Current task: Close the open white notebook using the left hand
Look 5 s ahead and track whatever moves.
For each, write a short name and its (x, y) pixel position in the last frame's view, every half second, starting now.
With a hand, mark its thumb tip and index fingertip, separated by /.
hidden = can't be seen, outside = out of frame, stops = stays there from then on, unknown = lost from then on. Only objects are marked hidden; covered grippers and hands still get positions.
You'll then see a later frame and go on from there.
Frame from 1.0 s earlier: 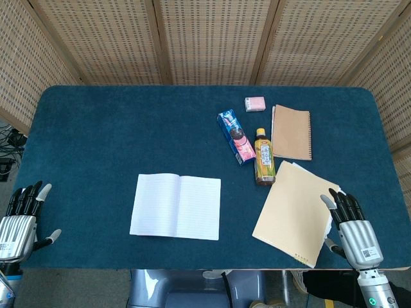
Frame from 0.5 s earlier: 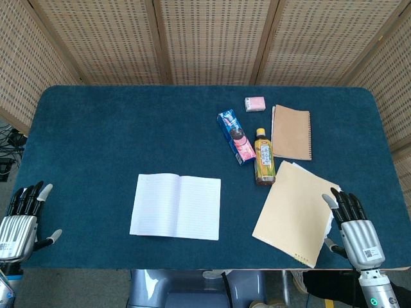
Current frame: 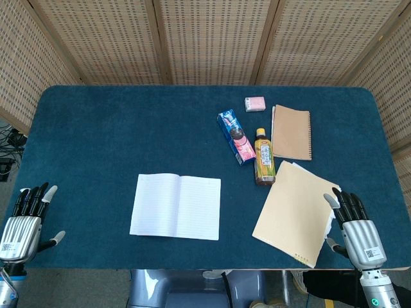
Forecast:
white notebook with yellow spine: (177, 207) (177, 207) (177, 207) (177, 207) (177, 207) (177, 207) (177, 205) (178, 202) (181, 199) (187, 197) (195, 203)
left robot hand: (64, 232)/(56, 186) (90, 236)/(94, 194) (123, 237)/(135, 202) (140, 235)/(154, 203) (145, 238)/(159, 206) (145, 237)/(159, 205) (146, 234)/(159, 203) (147, 228)/(160, 200) (151, 223)/(164, 196) (160, 217)/(175, 191) (160, 218)/(176, 192)

